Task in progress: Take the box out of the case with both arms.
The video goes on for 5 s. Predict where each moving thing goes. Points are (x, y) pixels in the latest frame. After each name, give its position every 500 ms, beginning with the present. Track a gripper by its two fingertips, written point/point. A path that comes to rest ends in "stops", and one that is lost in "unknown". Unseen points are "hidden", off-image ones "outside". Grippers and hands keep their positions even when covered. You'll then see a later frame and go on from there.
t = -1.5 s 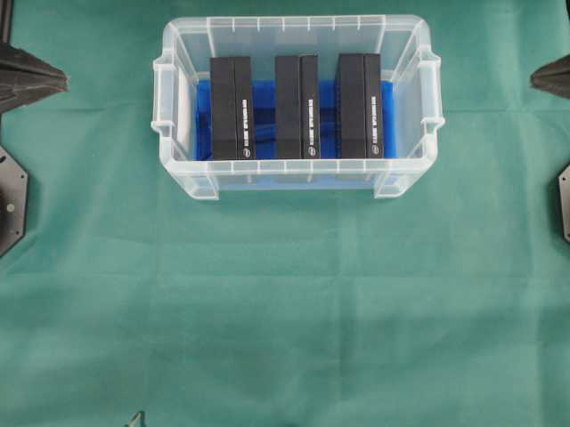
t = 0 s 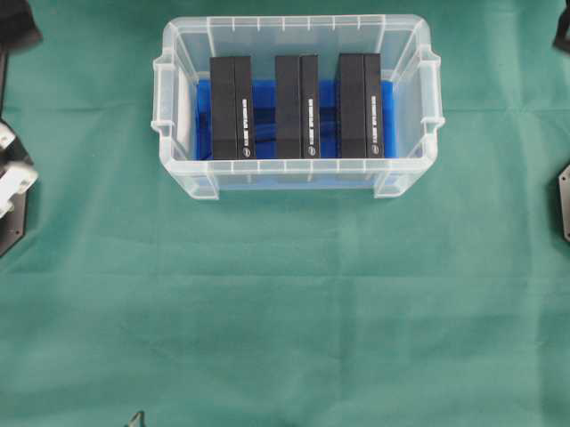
robot's left gripper: (20, 158)/(24, 162) (20, 157)/(25, 158) (22, 89)/(28, 89) (26, 75)/(34, 76) (12, 74)/(80, 83) (10, 76)/(78, 83) (3, 82)/(73, 88) (19, 82)/(92, 83) (113, 70)/(188, 72) (197, 68)/(270, 76) (209, 67)/(282, 76)
robot's right gripper: outside outside (546, 70)/(549, 70) (542, 61)/(549, 60) (513, 70)/outside (510, 68)/outside (513, 69)/outside (495, 71)/outside (388, 75)/(460, 67) (333, 77)/(404, 69) (326, 80)/(396, 71)

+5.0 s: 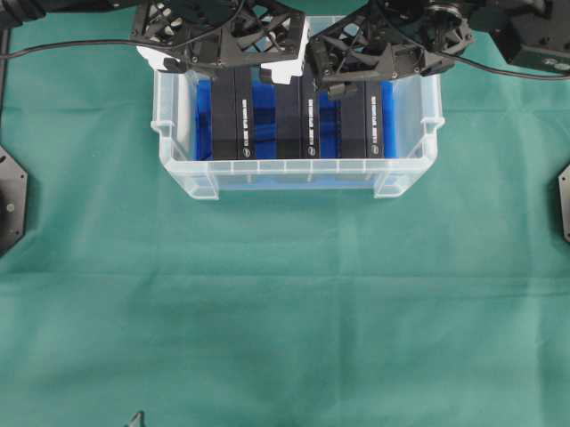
robot's left gripper: (209, 67)/(282, 76) (202, 70)/(274, 80) (199, 70)/(272, 81) (199, 71)/(271, 81) (199, 71)/(271, 81) (198, 71)/(271, 82) (198, 71)/(271, 81) (200, 84)/(268, 92) (204, 99)/(267, 104) (200, 97)/(262, 100) (198, 102)/(259, 105)
robot's right gripper: (326, 80)/(396, 71) (327, 79)/(397, 71) (326, 80)/(396, 71) (326, 79)/(396, 71) (327, 79)/(397, 71) (327, 80)/(397, 71) (327, 79)/(397, 71) (332, 90)/(400, 84) (329, 95)/(392, 92) (335, 97)/(398, 93) (331, 104)/(393, 101)

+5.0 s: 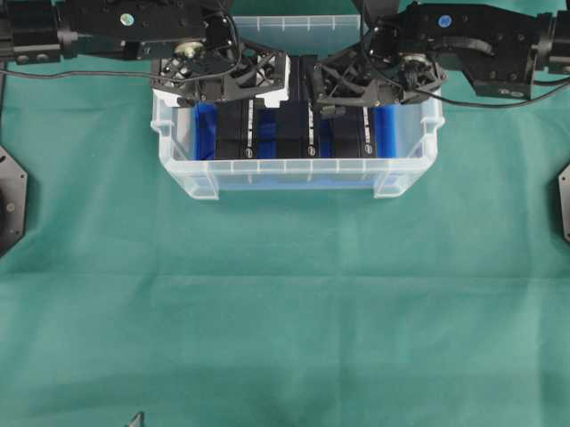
black cardboard box: (237, 111) (236, 113) (232, 114) (232, 114) (227, 114) (222, 110) (216, 96) (201, 78) (196, 69) stops
black cardboard box: (353, 108) (351, 108) (358, 109) (358, 109) (363, 109) (369, 103) (374, 84) (385, 59) (389, 48) stops
robot's left gripper: (198, 102)/(259, 105) (193, 107)/(253, 113) (196, 116)/(241, 121) (196, 116)/(241, 121) (196, 117)/(240, 121) (197, 106)/(244, 113) (195, 72)/(248, 79) (172, 30)/(232, 40) (163, 14)/(225, 24) stops
robot's right gripper: (331, 104)/(393, 101) (333, 107)/(394, 105) (349, 111)/(391, 107) (348, 110)/(391, 107) (346, 109)/(389, 107) (347, 86)/(392, 86) (355, 45)/(406, 46) (362, 6)/(419, 6) outside outside outside

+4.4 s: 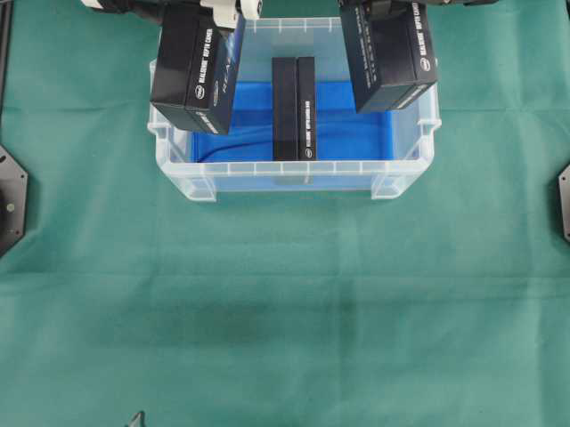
black cardboard box: (198, 68) (198, 67) (198, 66) (198, 66) (199, 70) (199, 111) (199, 202) (198, 275) (191, 293) (189, 295) (190, 289)
black cardboard box: (388, 47) (389, 48) (390, 48) (391, 49) (388, 61) (387, 105) (391, 192) (394, 263) (390, 281) (392, 287) (394, 286)
robot's left gripper: (162, 14)/(225, 25) (162, 12)/(224, 23) (162, 12)/(225, 23) (163, 12)/(225, 23) (163, 10)/(225, 21) (170, 63)/(233, 74) (165, 196)/(232, 203) (151, 268)/(217, 278) (146, 283)/(212, 295) (145, 278)/(212, 289) (147, 272)/(213, 283)
robot's right gripper: outside outside outside outside outside (365, 53)/(427, 49) (368, 177)/(430, 168) (372, 263)/(434, 255) (364, 278)/(428, 269) (369, 274)/(433, 267) (370, 273)/(433, 265)

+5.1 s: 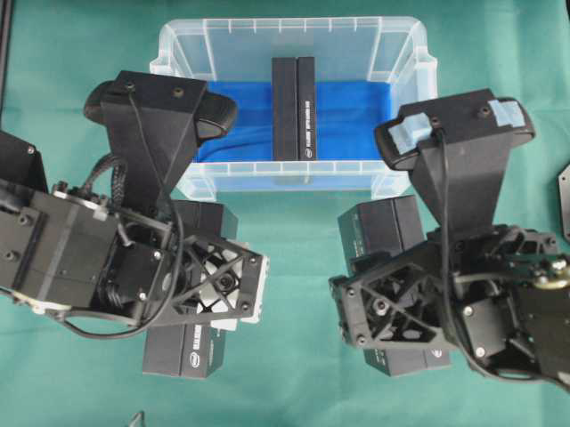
black cardboard box: (191, 288) (190, 286) (206, 285) (214, 294) (213, 298) (218, 307) stops
black cardboard box: (394, 286) (395, 286) (375, 288) (366, 295) (363, 296) (361, 294) (359, 289) stops
robot's left gripper: (147, 271)/(213, 283) (147, 268)/(213, 280) (167, 273)/(225, 282) (180, 290)/(229, 294) (178, 291)/(225, 295) (182, 296)/(238, 306) (178, 296)/(242, 306) (167, 290)/(237, 300) (156, 240)/(236, 254) (158, 214)/(241, 231) (158, 212)/(241, 229)
robot's right gripper: (370, 273)/(433, 266) (370, 273)/(433, 265) (358, 276)/(414, 272) (352, 289)/(399, 289) (347, 287)/(393, 287) (342, 285)/(395, 282) (337, 283)/(403, 281) (334, 284)/(402, 281) (371, 242)/(448, 238) (381, 214)/(464, 208) (382, 211)/(465, 205)

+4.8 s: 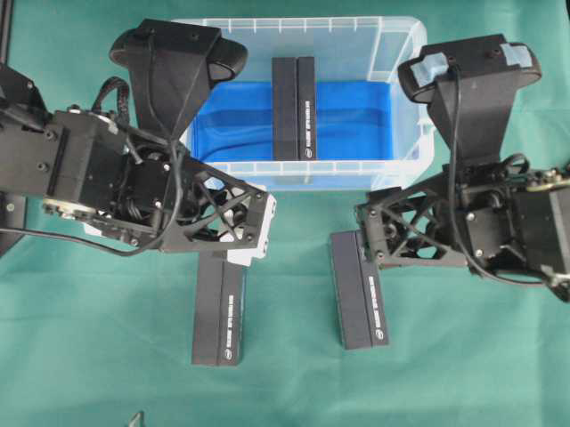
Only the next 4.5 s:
robot's left gripper: (158, 212)/(241, 229) (144, 211)/(227, 227) (33, 203)/(116, 216) outside/(54, 215) outside/(57, 216) outside/(54, 170) outside/(59, 97) (5, 68)/(82, 78) stops
robot's right gripper: (382, 212)/(465, 206) (402, 213)/(477, 206) (501, 192)/outside (534, 188)/outside (525, 192)/outside (523, 142)/outside (530, 52)/outside (533, 34)/outside stops

